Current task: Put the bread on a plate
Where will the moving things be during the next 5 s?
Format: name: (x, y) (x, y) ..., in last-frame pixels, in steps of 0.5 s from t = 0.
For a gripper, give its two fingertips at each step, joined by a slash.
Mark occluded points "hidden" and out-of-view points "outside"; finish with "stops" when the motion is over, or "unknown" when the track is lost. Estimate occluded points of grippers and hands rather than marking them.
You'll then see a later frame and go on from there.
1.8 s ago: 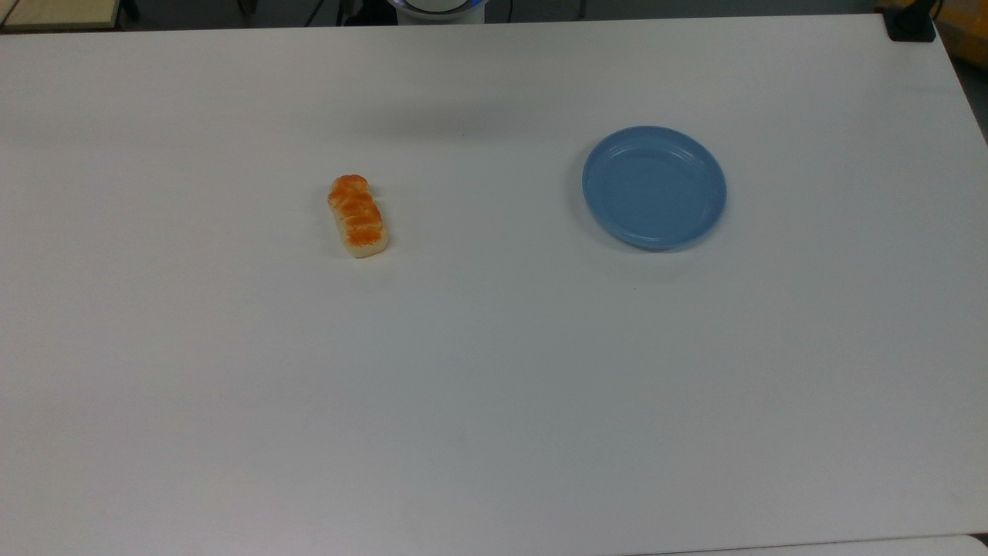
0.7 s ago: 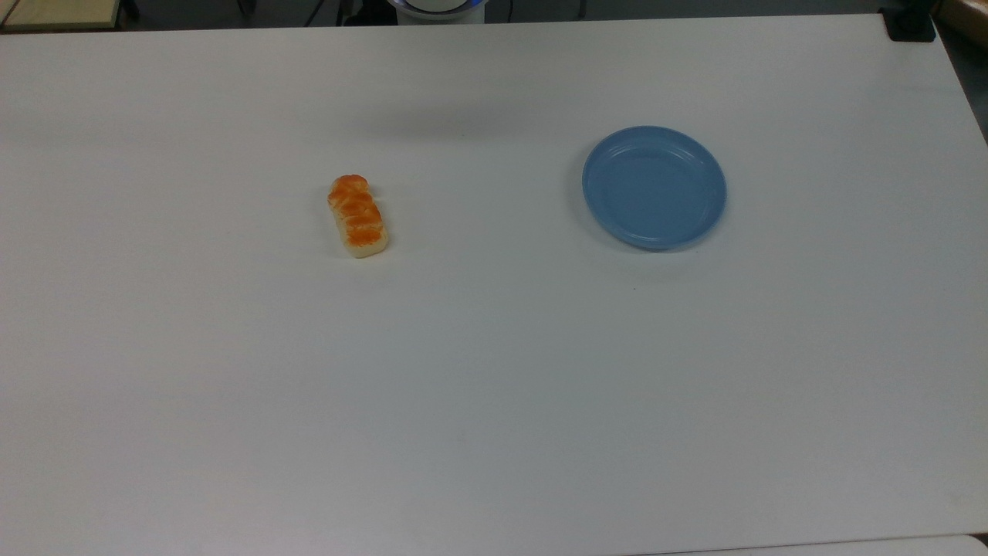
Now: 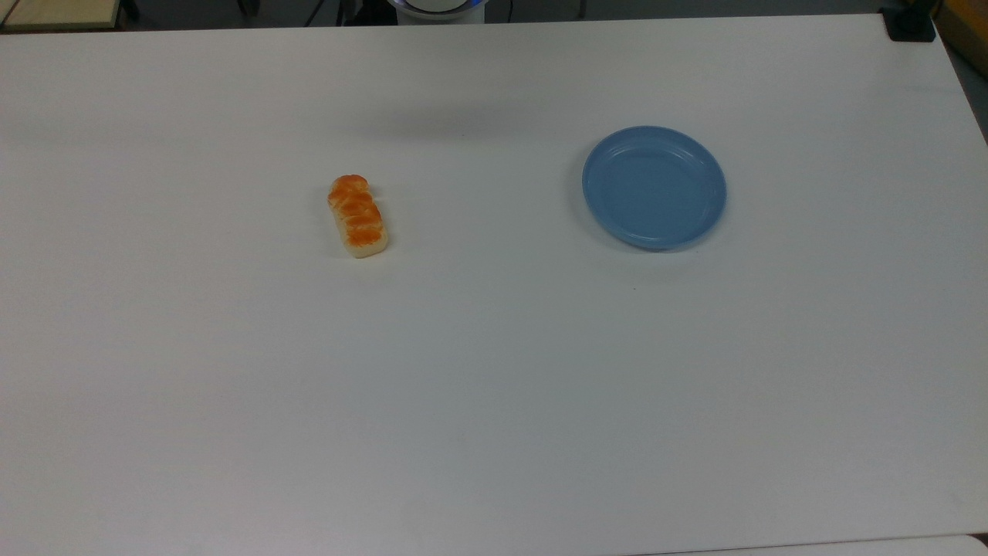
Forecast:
golden bread roll: (358, 216) (358, 216) (358, 216) (358, 216) (358, 216) (358, 216) (358, 216) (358, 216) (361, 216) (365, 203) (433, 170)
gripper: (259, 11)/(346, 14) (260, 11)/(347, 14) (262, 13)/(349, 15) (265, 19)/(352, 19) (290, 89)/(370, 82) (330, 173)/(402, 164) (343, 185)/(410, 177) (332, 210)/(397, 204) (336, 220)/(393, 215) (342, 219)/(379, 216) (407, 166)/(446, 158)

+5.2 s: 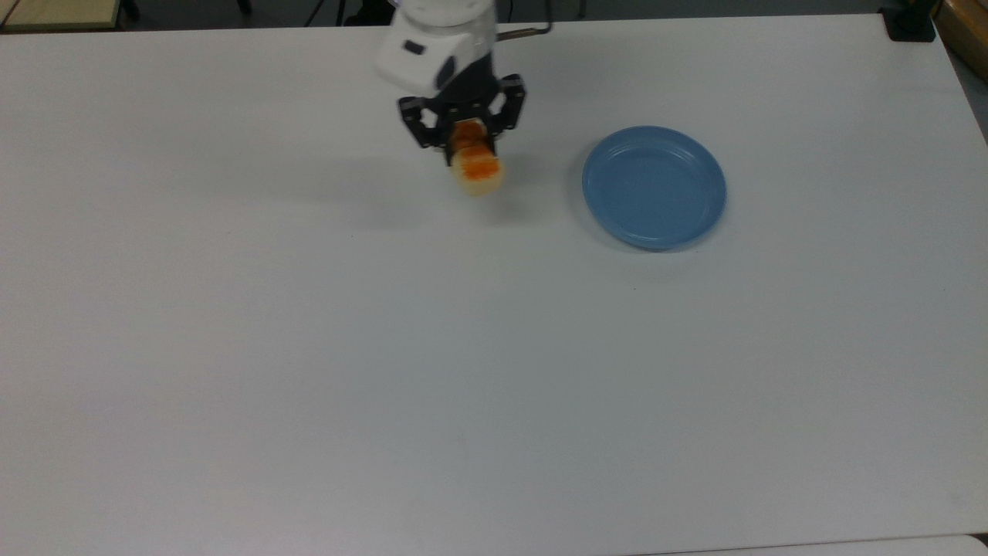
golden bread roll: (474, 154) (584, 140) (622, 154) (649, 170) (661, 185) (659, 195) stops
gripper: (453, 160)/(492, 152) (568, 140)/(607, 136) (601, 159)/(639, 163) (635, 166)/(672, 171) (646, 183)/(682, 189) (634, 180)/(698, 190) (624, 178)/(690, 191) (493, 65)/(566, 91) outside outside/(327, 1) (234, 48)/(317, 66)

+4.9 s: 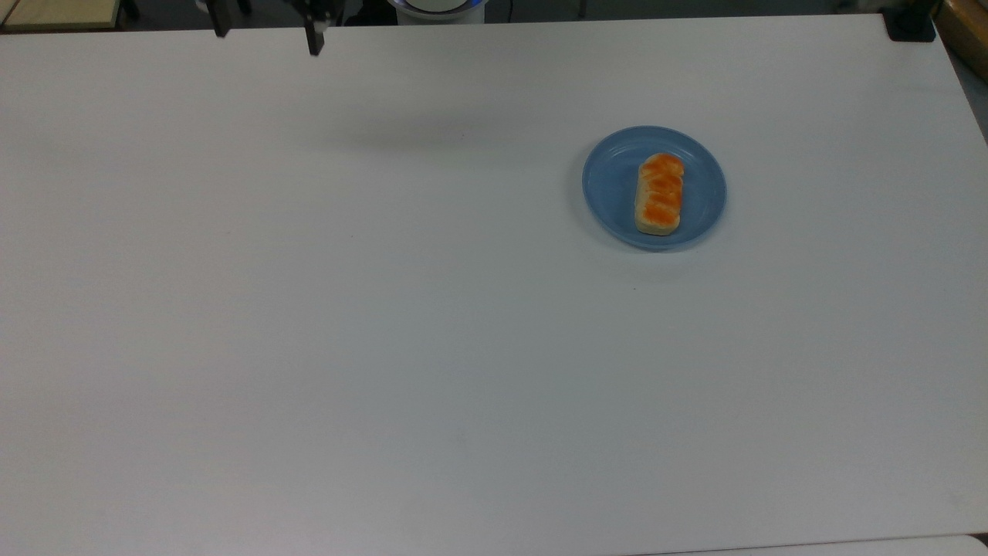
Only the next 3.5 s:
gripper: (229, 34)/(313, 51) (249, 55)/(333, 70) (250, 53)/(334, 67) (243, 53)/(328, 64) (242, 49)/(327, 60) (246, 40)/(331, 50) stops

